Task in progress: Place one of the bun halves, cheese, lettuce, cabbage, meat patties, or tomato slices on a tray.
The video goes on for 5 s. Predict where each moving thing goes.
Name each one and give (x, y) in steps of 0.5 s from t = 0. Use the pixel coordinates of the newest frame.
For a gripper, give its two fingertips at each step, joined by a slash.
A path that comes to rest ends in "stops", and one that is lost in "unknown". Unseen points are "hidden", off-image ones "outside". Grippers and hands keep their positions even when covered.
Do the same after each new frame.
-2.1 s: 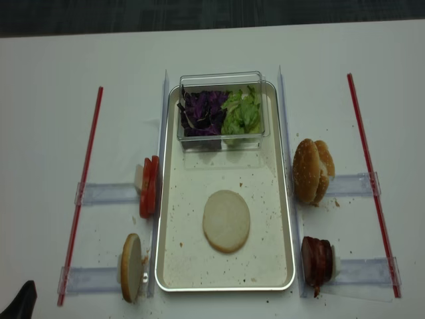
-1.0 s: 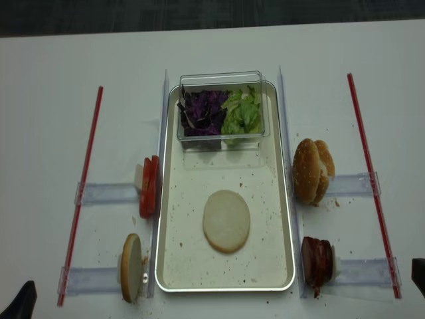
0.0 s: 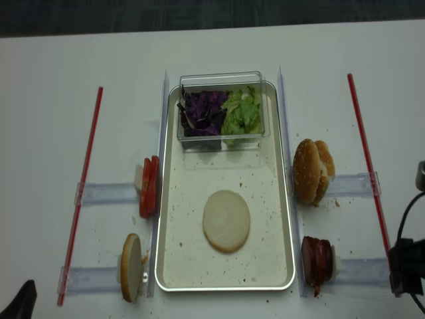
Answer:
right gripper: (396, 296)/(424, 296) (371, 182)/(416, 183) (347, 104)/(393, 105) (324, 88)/(367, 88) (280, 93)/(320, 90) (238, 106)/(278, 102) (223, 116)/(256, 110) (236, 116)/(257, 110) (242, 114)/(256, 110) (245, 120)/(253, 117) (245, 111)/(248, 109)

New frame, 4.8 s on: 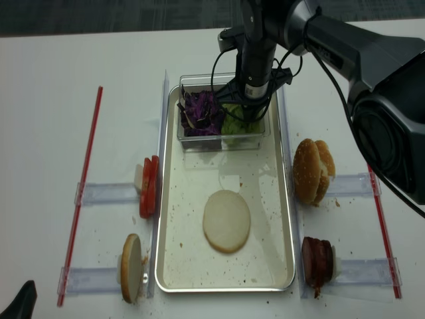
green lettuce leaf: (246, 115) (241, 103) (236, 90) (240, 95) (251, 110) (252, 142) (251, 177) (236, 202) (225, 218) (224, 220) (225, 223)
right gripper: (247, 123)/(251, 121) (242, 99)/(245, 97) (237, 74)/(240, 73) (240, 76)/(243, 75) (249, 95)/(253, 94) (252, 128)/(255, 126) (252, 163)/(256, 161) (236, 190)/(239, 188) (223, 205)/(226, 203) stops

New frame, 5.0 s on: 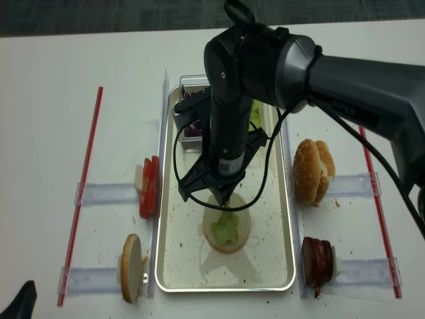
right gripper: (221, 207)/(224, 205) (208, 218)/(240, 193) (207, 219)/(241, 193) (217, 185)/(252, 163) (227, 151)/(263, 134) (237, 117)/(274, 104) (311, 82)/(350, 78) (349, 79)/(391, 80) (352, 108)/(397, 108) (355, 137)/(403, 136) (374, 207)/(421, 208)

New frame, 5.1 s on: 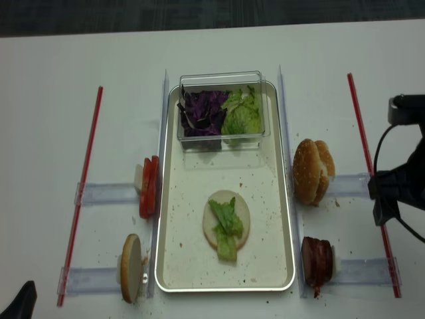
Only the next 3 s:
right gripper: (379, 225)/(424, 225) (391, 260)/(424, 262) (402, 278)/(424, 280) outside outside outside outside

